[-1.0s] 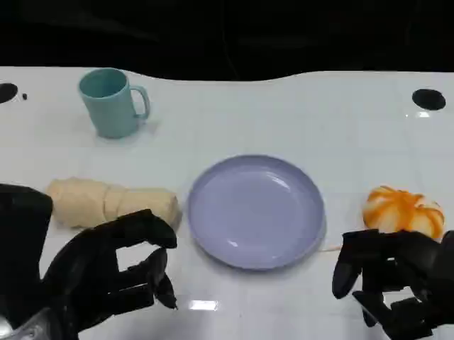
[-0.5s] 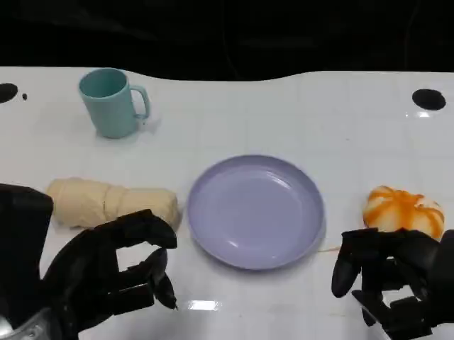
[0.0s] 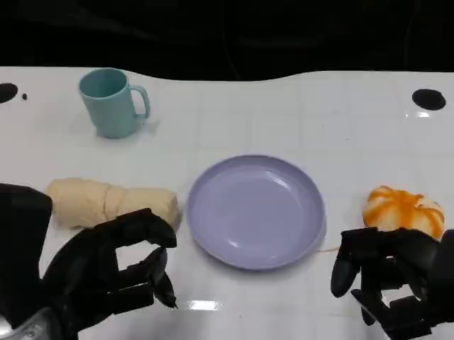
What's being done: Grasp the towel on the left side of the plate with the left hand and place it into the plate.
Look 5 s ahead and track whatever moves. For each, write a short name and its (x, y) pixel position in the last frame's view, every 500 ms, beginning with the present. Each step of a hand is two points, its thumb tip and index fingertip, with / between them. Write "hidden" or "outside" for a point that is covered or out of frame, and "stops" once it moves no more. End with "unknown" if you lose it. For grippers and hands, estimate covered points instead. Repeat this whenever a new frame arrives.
rolled beige towel: (112, 206) (112, 206) (112, 206) (112, 206) (112, 206) (113, 210) (111, 207) (124, 184) (187, 175) (235, 194) (237, 198)
left robot hand: (162, 248)/(173, 245) (162, 243)/(178, 220) (155, 237)/(173, 203) (139, 231)/(155, 197) (122, 225)/(138, 190) (116, 227)/(132, 195) (111, 223)/(128, 190) (123, 204)/(140, 164) (179, 198)/(205, 156) (222, 214)/(251, 174) (221, 213)/(246, 168)
right robot hand: (352, 290)/(337, 295) (351, 290)/(335, 294) (349, 289)/(334, 293) (349, 289)/(333, 293) (348, 288)/(332, 293) (348, 288)/(332, 293) (348, 288)/(332, 293) (347, 288)/(332, 293) (346, 289)/(331, 294) stops

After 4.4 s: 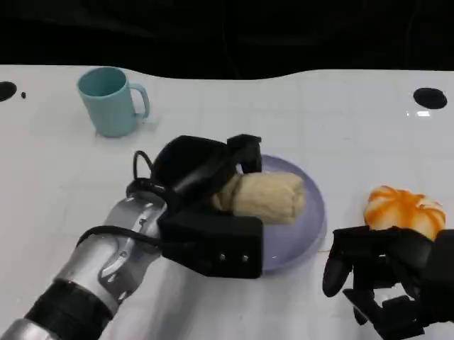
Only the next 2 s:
rolled beige towel: (235, 193) (236, 197) (238, 200) (240, 204) (240, 204)
left robot hand: (222, 215)/(252, 175) (221, 213)/(247, 170) (220, 211)/(241, 164) (219, 210)/(236, 159) (179, 210)/(201, 191)

